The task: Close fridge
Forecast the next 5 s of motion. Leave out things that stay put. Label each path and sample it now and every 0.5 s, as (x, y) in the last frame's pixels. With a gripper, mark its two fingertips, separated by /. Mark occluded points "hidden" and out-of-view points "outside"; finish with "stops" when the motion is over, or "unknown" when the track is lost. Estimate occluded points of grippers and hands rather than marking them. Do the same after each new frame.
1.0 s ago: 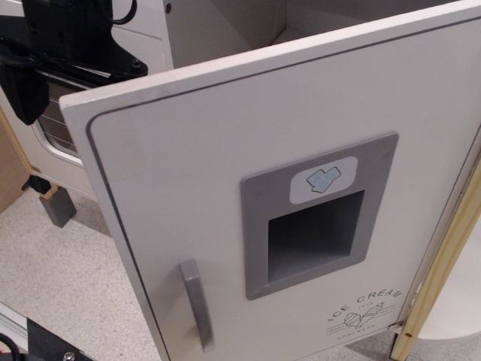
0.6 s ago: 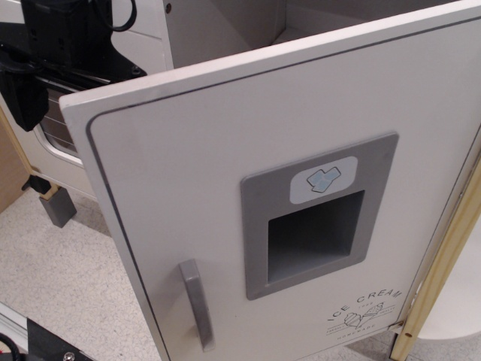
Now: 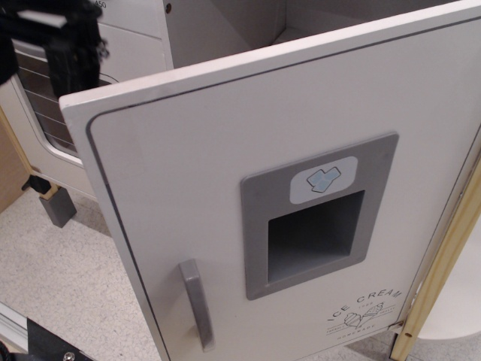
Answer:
white toy fridge door: (283, 194) (283, 194) (283, 194) (284, 188) (285, 159) (285, 157) (286, 155) (286, 155) (286, 155) (292, 146) (304, 132)
black robot gripper: (0, 87)/(69, 117) (22, 53)/(93, 90) (50, 60)/(110, 107) (61, 78)/(118, 133) (66, 32)/(132, 68) (65, 30)/(138, 72) (35, 55)/(115, 106) (54, 122)/(132, 169) (75, 167)/(150, 200) (112, 141)/(184, 160) (144, 117)/(213, 126)

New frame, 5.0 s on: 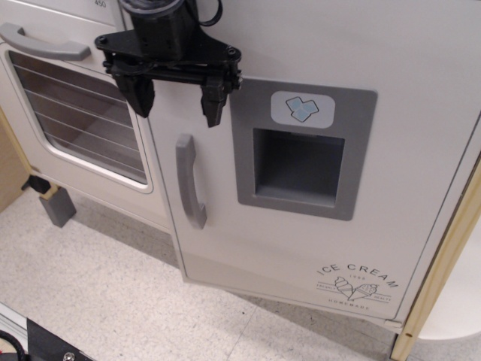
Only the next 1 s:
white toy fridge door: (304, 132) (313, 123) (320, 117)
black robot gripper: (144, 117)/(213, 126) (157, 96)/(222, 102) (156, 69)/(219, 71)

